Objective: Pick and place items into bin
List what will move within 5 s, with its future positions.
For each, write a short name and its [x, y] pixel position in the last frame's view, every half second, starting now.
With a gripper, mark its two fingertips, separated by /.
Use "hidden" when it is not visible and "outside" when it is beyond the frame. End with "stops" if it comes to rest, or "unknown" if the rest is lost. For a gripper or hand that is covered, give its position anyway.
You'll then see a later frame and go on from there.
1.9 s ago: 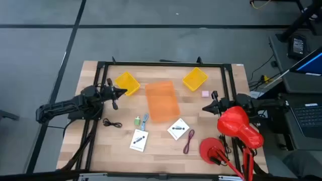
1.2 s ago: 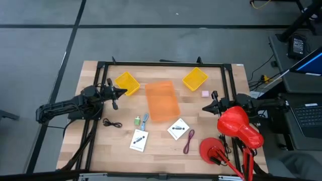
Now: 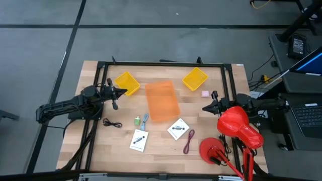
robot's left gripper: [128, 90]/[128, 90] [128, 90]/[128, 90] [128, 90]/[128, 90] [128, 90]/[128, 90] [128, 90]/[128, 90] [128, 90]/[128, 90] [128, 90]/[128, 90] [128, 90]/[128, 90] [128, 96]/[128, 96] [128, 98]/[128, 98] [127, 94]/[127, 94]
robot's right gripper: [203, 109]/[203, 109] [203, 109]/[203, 109] [203, 109]/[203, 109] [203, 109]/[203, 109] [203, 109]/[203, 109] [203, 109]/[203, 109] [203, 109]/[203, 109] [203, 109]/[203, 109] [203, 109]/[203, 109] [203, 109]/[203, 109] [203, 102]/[203, 102]

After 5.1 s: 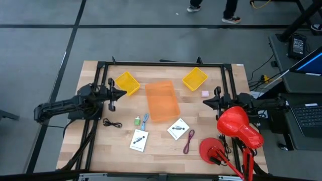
robot's left gripper: [127, 92]/[127, 92] [133, 90]/[133, 90] [136, 93]/[136, 93] [136, 93]/[136, 93] [136, 94]/[136, 94] [136, 93]/[136, 93] [136, 93]/[136, 93] stops
robot's right gripper: [203, 101]/[203, 101] [203, 98]/[203, 98] [199, 98]/[199, 98] [197, 98]/[197, 98] [199, 98]/[199, 98] [199, 98]/[200, 97] [200, 96]/[201, 95] [206, 95]/[207, 94] [205, 96]/[206, 94] [205, 99]/[207, 90] [203, 97]/[205, 88]

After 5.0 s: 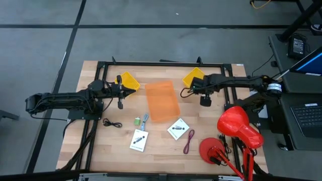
pink charger cube: hidden hidden [205, 94] hidden hidden hidden hidden hidden [187, 87] [178, 86] [176, 87]
robot's right gripper: [203, 97]/[205, 88] [205, 97]/[206, 89] [204, 97]/[205, 89] [205, 99]/[206, 91] [204, 98]/[205, 92] [203, 97]/[205, 93] [202, 97]/[204, 93] [195, 95]/[197, 90] [185, 90]/[186, 85] [176, 90]/[177, 84] [176, 91]/[177, 85]

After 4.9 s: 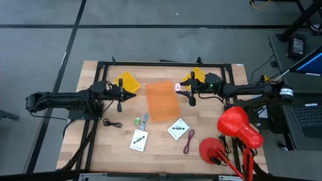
pink charger cube: [178, 87] [170, 87] [162, 87] [155, 86] [155, 86] [155, 86] [155, 86] [155, 86] [154, 85] [149, 83] [140, 82]
robot's left gripper: [136, 96]/[136, 96] [136, 95]/[136, 95] [139, 88]/[140, 93] [146, 84]/[148, 92] [152, 82]/[153, 90] [153, 83]/[154, 91] [155, 83]/[156, 91] [156, 83]/[157, 89] [155, 82]/[156, 89] [149, 79]/[151, 85] [139, 79]/[141, 85]
robot's right gripper: [176, 91]/[177, 85] [175, 90]/[175, 85] [162, 91]/[162, 85] [154, 91]/[154, 85] [154, 91]/[154, 86] [154, 91]/[154, 85] [154, 91]/[153, 85] [154, 91]/[154, 85] [154, 90]/[154, 81] [154, 90]/[154, 80] [158, 85]/[158, 84]

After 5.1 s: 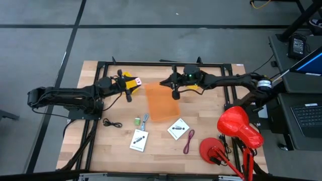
pink charger cube: [138, 81] [131, 80] [126, 79] [125, 79] hidden hidden hidden hidden hidden [128, 82] [128, 82]
robot's left gripper: [138, 79]/[140, 85] [131, 77]/[134, 82] [126, 76]/[130, 80] [125, 77]/[130, 81] [127, 78]/[131, 82] [128, 79]/[132, 83] [128, 79]/[132, 84] [130, 77]/[133, 81] [137, 84]/[138, 86] [142, 99]/[142, 99] [144, 108]/[144, 108]
robot's right gripper: [160, 84]/[160, 84] [163, 83]/[163, 83] [168, 87]/[168, 87] [168, 87]/[168, 87] [168, 87]/[168, 87] [168, 87]/[168, 87] [168, 87]/[168, 87] [168, 87]/[168, 87] [168, 92]/[168, 92] [168, 91]/[168, 91] [167, 97]/[167, 97]

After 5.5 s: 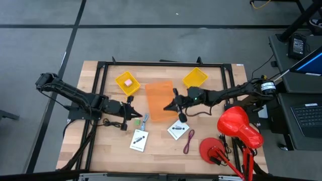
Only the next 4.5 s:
robot's left gripper: [142, 117]/[142, 117] [134, 131]/[134, 131] [131, 138]/[131, 138] [132, 139]/[132, 139] [133, 140]/[133, 140] [133, 141]/[133, 141] stops
robot's right gripper: [164, 110]/[164, 110] [152, 125]/[152, 125] [148, 132]/[148, 132] [147, 135]/[147, 135] [146, 138]/[146, 138] [146, 138]/[146, 138] [146, 139]/[146, 139] [146, 138]/[146, 138] [148, 141]/[148, 141] [151, 145]/[151, 145]

